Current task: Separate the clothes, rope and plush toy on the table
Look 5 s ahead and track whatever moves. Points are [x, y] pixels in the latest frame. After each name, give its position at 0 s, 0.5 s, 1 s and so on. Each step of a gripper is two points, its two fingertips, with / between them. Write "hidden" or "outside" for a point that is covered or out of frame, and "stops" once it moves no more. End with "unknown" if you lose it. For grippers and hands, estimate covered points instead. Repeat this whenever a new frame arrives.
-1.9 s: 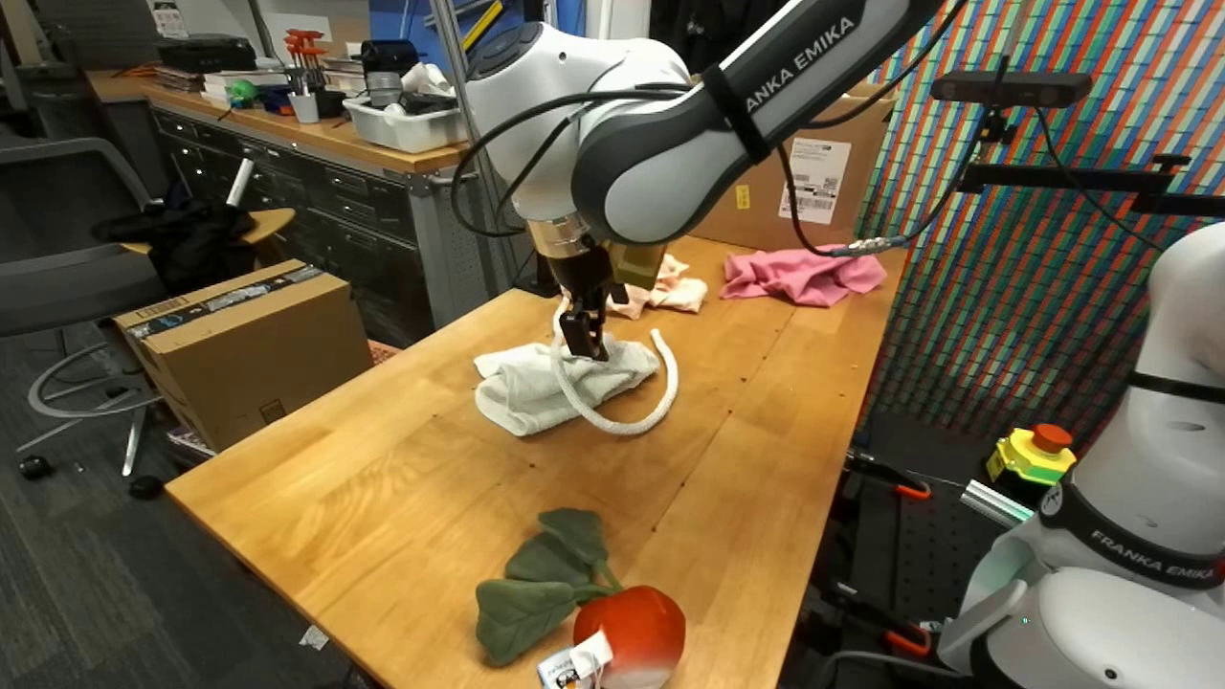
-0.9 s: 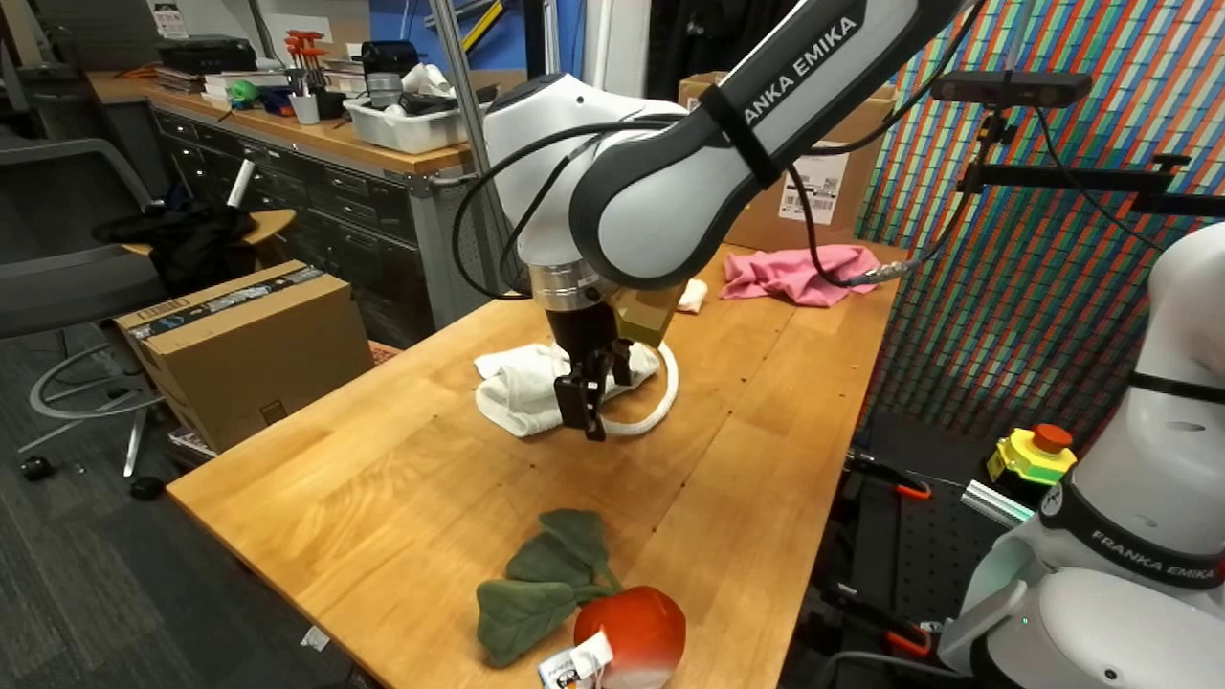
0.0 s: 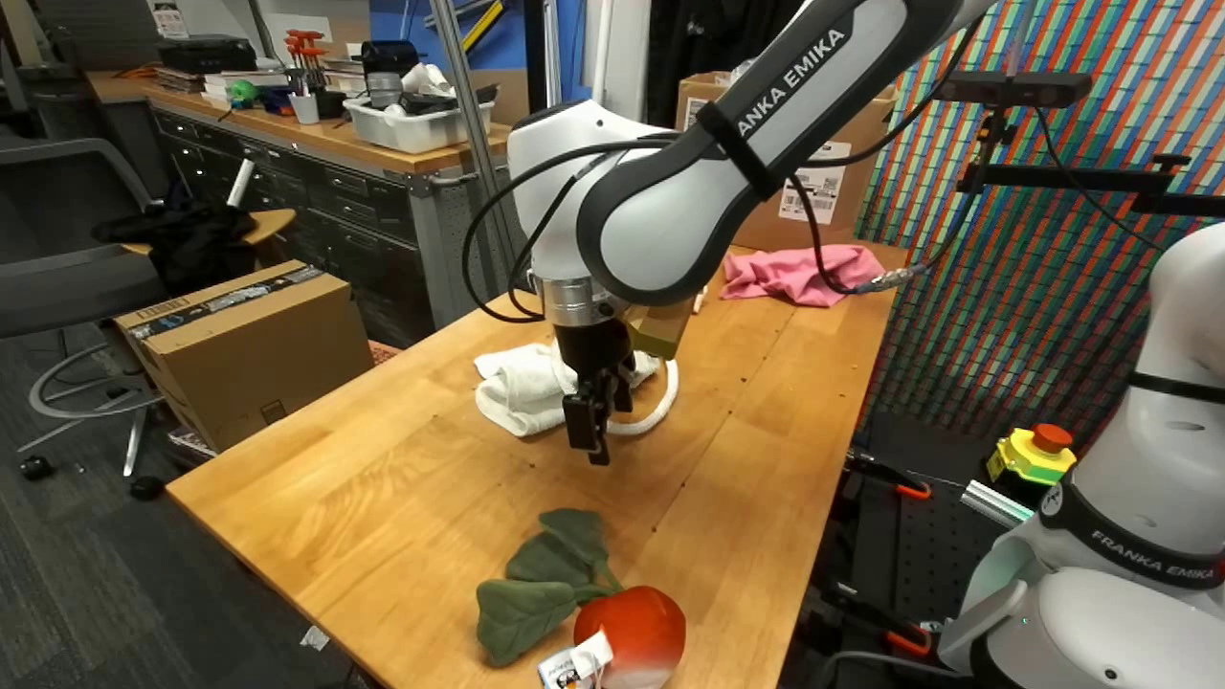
white rope: [614, 385] [614, 385] [614, 385] [614, 385] [616, 385] [621, 383] [627, 367] [633, 350] [647, 318] [666, 281] [678, 244]
gripper: [623, 410]/[602, 459] [627, 412]/[608, 460] [626, 411]/[611, 457] [627, 415]/[615, 457] [620, 431]/[616, 447] [620, 438]/[619, 443] [648, 418]/[648, 424] [657, 374]/[657, 380] [669, 310]/[668, 315] [695, 246]/[695, 251] [691, 172]/[690, 177]

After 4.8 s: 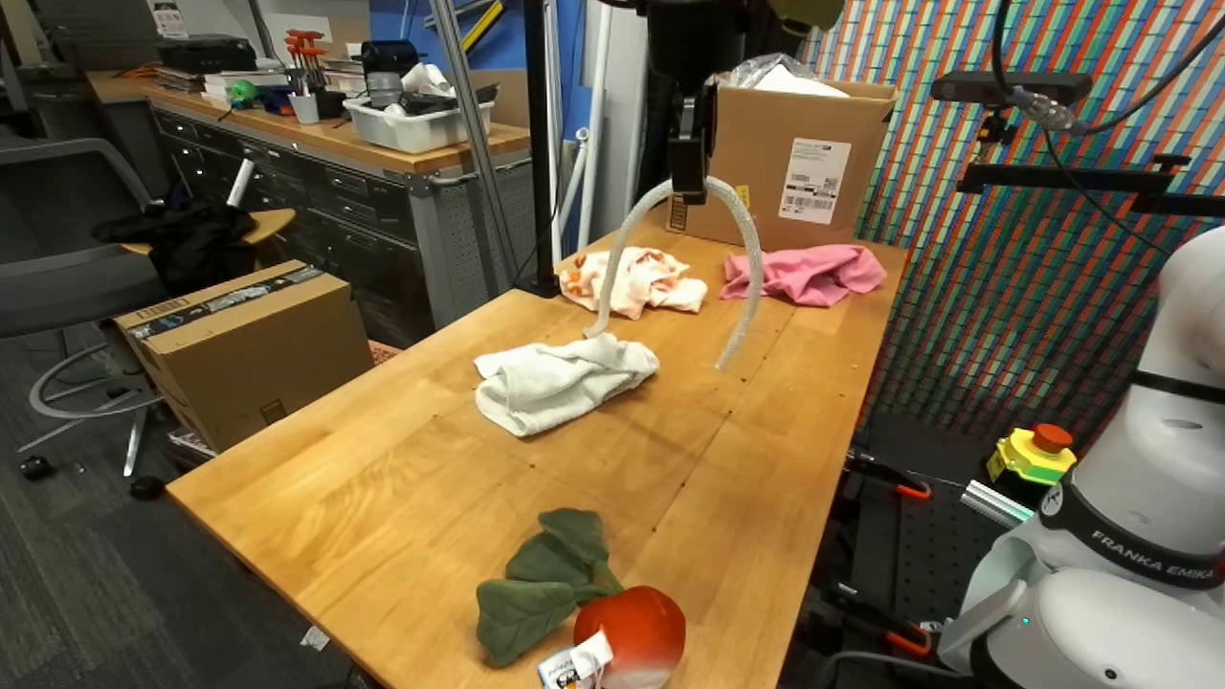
white rope: [678, 258] [679, 223] [681, 187] [699, 158] [715, 156] [721, 223] [727, 291] [727, 339] [724, 375] [720, 411] [769, 403]
gripper: [695, 201]/[694, 206] [686, 134]/[684, 139] [689, 101]/[686, 106] [708, 61]/[705, 65] [730, 16]/[727, 21] [745, 85]/[743, 89] [756, 184]/[756, 189] [713, 252]/[712, 256] [701, 294]/[699, 297] [736, 328]/[733, 330] [781, 322]/[777, 322]

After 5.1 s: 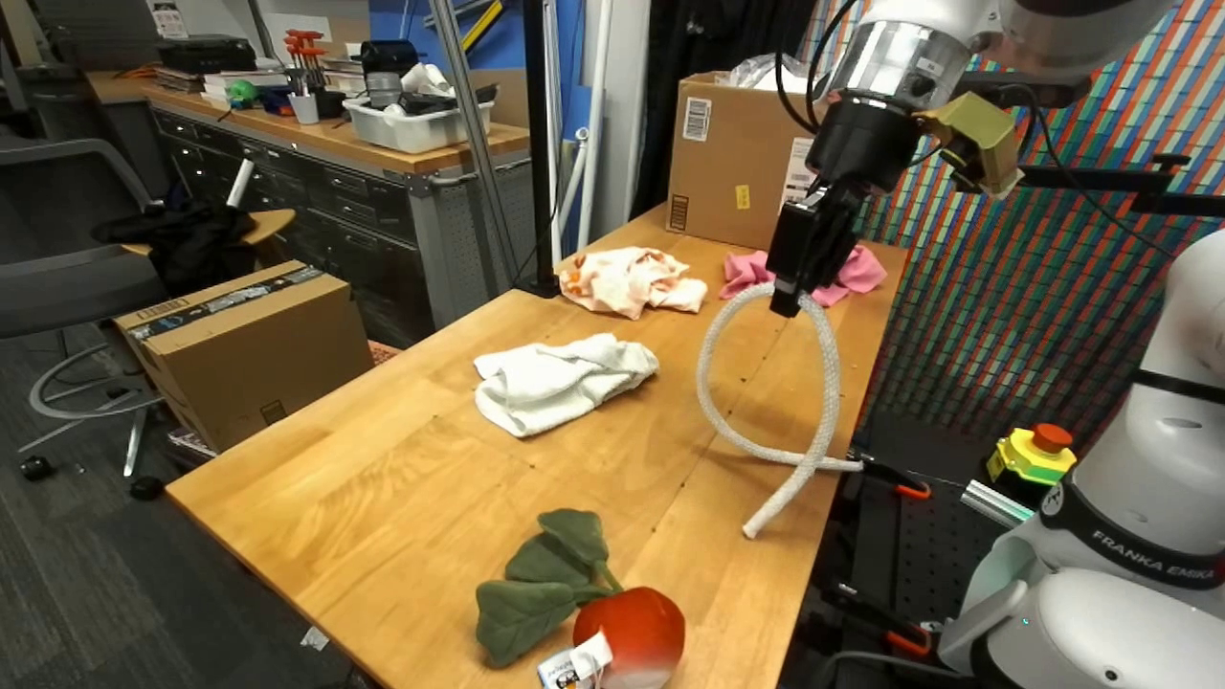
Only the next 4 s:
white rope: [775, 402] [772, 402] [769, 400] [772, 404] [761, 441] [756, 460] stops
gripper: [781, 318]/[777, 318] [785, 320]/[781, 322] [772, 305]/[768, 308] [777, 312]/[773, 315] [774, 364]/[769, 368] [780, 373]/[769, 382] [821, 325]/[785, 354] [853, 245]/[827, 282] [908, 192]/[898, 227]

